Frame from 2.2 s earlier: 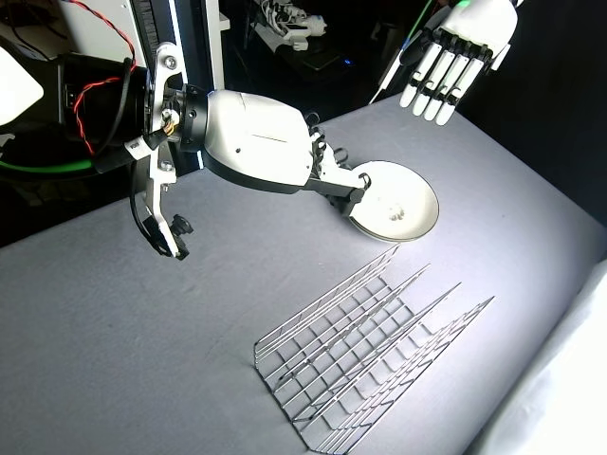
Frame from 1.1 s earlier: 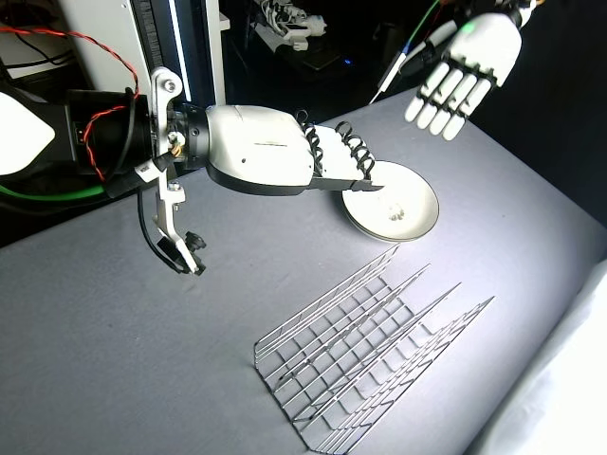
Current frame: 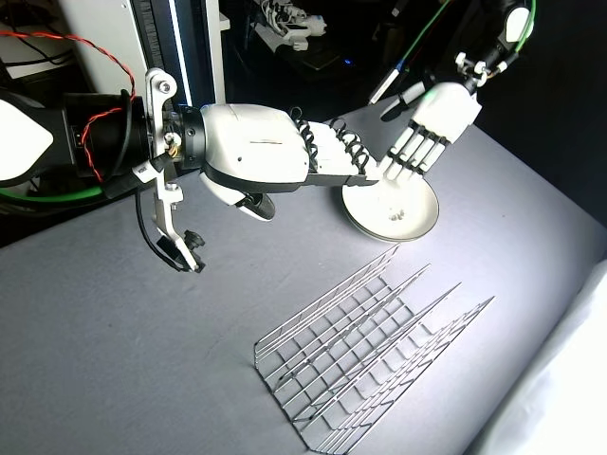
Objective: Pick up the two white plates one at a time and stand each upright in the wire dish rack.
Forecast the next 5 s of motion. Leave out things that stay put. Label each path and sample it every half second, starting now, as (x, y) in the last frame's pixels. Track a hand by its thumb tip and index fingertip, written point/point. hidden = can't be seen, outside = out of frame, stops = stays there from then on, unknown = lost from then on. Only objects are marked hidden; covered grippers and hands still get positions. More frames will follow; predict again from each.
white plate: (391, 200) (390, 200) (388, 201) (383, 202) (378, 204) (378, 205) (378, 205) (377, 206) (376, 205) (374, 204) (370, 198)
left robot hand: (268, 214)/(376, 171) (268, 212)/(371, 170) (270, 210)/(370, 169) (272, 213)/(370, 175) (291, 222)/(376, 186) (313, 228)/(383, 192) (328, 236)/(388, 196) (344, 224)/(385, 196) (349, 217)/(384, 194) (351, 212)/(384, 191) (350, 205)/(387, 185)
right robot hand: (383, 118)/(378, 174) (388, 129)/(384, 182) (388, 133)/(385, 184) (373, 140)/(370, 190) (363, 144)/(365, 188) (361, 146)/(363, 188) (362, 146)/(363, 188) (364, 145)/(366, 188) (373, 137)/(377, 186) (388, 122)/(395, 178) (410, 92)/(431, 147)

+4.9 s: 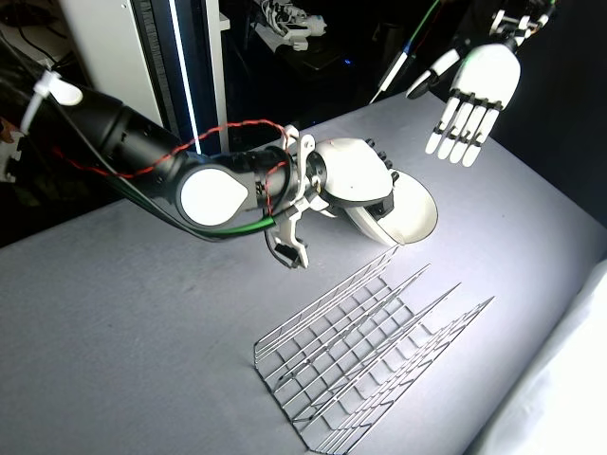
white plate: (369, 200) (372, 189) (401, 173) (424, 174) (434, 193) (416, 245) (389, 304) (362, 330) (340, 341) (341, 344) (341, 346)
wire dish rack: (363, 348) (363, 348) (363, 348) (363, 348) (363, 348) (363, 348) (363, 348) (361, 344) (357, 335) stops
left robot hand: (349, 209)/(385, 188) (355, 190)/(396, 174) (383, 165)/(428, 151) (405, 160)/(455, 146) (412, 175)/(473, 163) (395, 226)/(464, 213) (377, 282)/(438, 275) (353, 308)/(405, 306) (330, 320)/(374, 318) (332, 311)/(383, 308) (335, 265)/(410, 243)
right robot hand: (409, 96)/(429, 152) (417, 76)/(440, 130) (431, 70)/(454, 137) (436, 64)/(459, 140) (431, 70)/(456, 139) (412, 95)/(443, 142) (402, 110)/(420, 169) (386, 123)/(397, 182) (386, 139)/(400, 195) (394, 145)/(412, 200) (393, 144)/(411, 200)

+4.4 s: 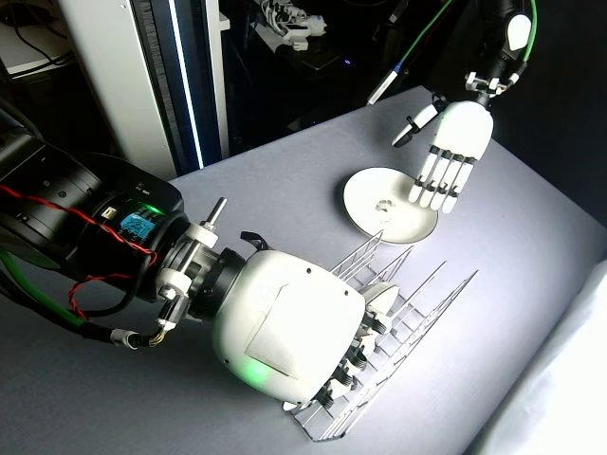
white plate: (391, 205) (392, 203) (393, 202) (396, 201) (402, 200) (406, 199) (406, 199) (406, 199) (404, 198) (401, 197) (396, 194)
left robot hand: (331, 320)/(377, 321) (335, 274)/(405, 256) (338, 228)/(432, 190) (340, 192)/(447, 140) (330, 198)/(418, 155) (333, 218)/(405, 182) (353, 227)/(417, 194) (366, 223)/(420, 194) (380, 209)/(411, 190) (379, 205)/(409, 187) (374, 199)/(405, 182)
right robot hand: (395, 145)/(413, 200) (393, 144)/(411, 200) (392, 143)/(409, 199) (390, 142)/(408, 199) (389, 143)/(408, 198) (388, 144)/(408, 198) (388, 144)/(408, 198) (388, 144)/(408, 198) (388, 144)/(408, 198) (392, 143)/(415, 198) (413, 134)/(441, 193)

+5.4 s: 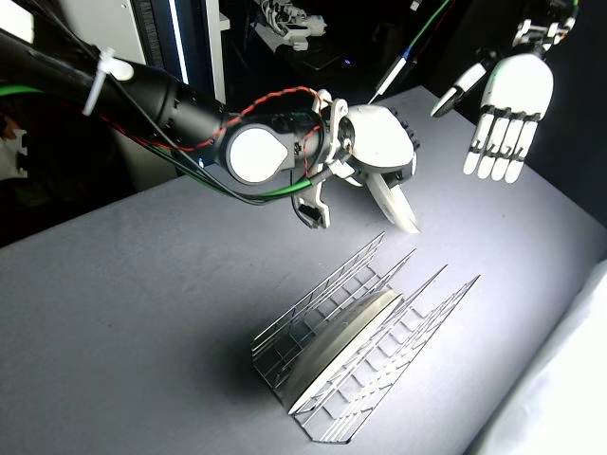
white plate: (342, 350) (342, 350) (342, 350) (342, 350) (342, 350) (342, 350) (341, 351) (345, 356) (350, 366) (341, 349) (341, 349)
white plate: (390, 188) (393, 173) (405, 156) (424, 150) (418, 180) (394, 219) (377, 249) (370, 263) stops
left robot hand: (371, 185)/(402, 171) (376, 166)/(410, 153) (388, 145)/(427, 130) (403, 134)/(449, 118) (395, 158)/(445, 146) (373, 199)/(422, 188) (359, 231)/(406, 226) (350, 245)/(404, 244) (346, 245)/(417, 250) (356, 232)/(480, 212) (365, 147)/(469, 148)
right robot hand: (433, 115)/(468, 173) (442, 109)/(478, 165) (448, 105)/(486, 161) (451, 105)/(488, 160) (451, 105)/(488, 160) (450, 106)/(488, 161) (448, 107)/(485, 163) (448, 108)/(484, 164) (447, 108)/(482, 164) (447, 108)/(482, 164) (442, 100)/(478, 159)

